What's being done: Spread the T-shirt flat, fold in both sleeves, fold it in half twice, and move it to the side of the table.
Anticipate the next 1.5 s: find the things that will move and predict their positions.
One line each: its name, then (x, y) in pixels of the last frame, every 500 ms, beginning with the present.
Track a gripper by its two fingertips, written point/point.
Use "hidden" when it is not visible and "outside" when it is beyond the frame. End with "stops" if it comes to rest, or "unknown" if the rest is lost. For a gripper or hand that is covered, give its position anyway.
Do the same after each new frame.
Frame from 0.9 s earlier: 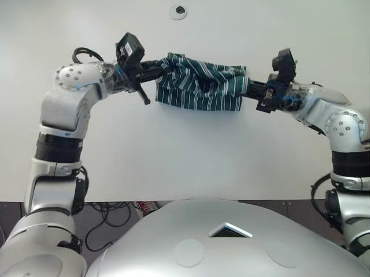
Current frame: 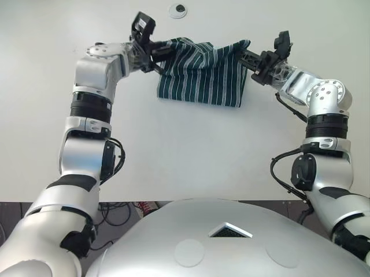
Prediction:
green striped shirt: (202, 74) (197, 72) (220, 72) (303, 76)
left gripper: (176, 52)/(173, 47) (148, 31)/(148, 25) (129, 32)/(124, 30) (108, 37)/(102, 36)
right gripper: (234, 56)/(236, 53) (234, 63)/(235, 60) (219, 75)/(222, 71) (308, 83)/(312, 80)

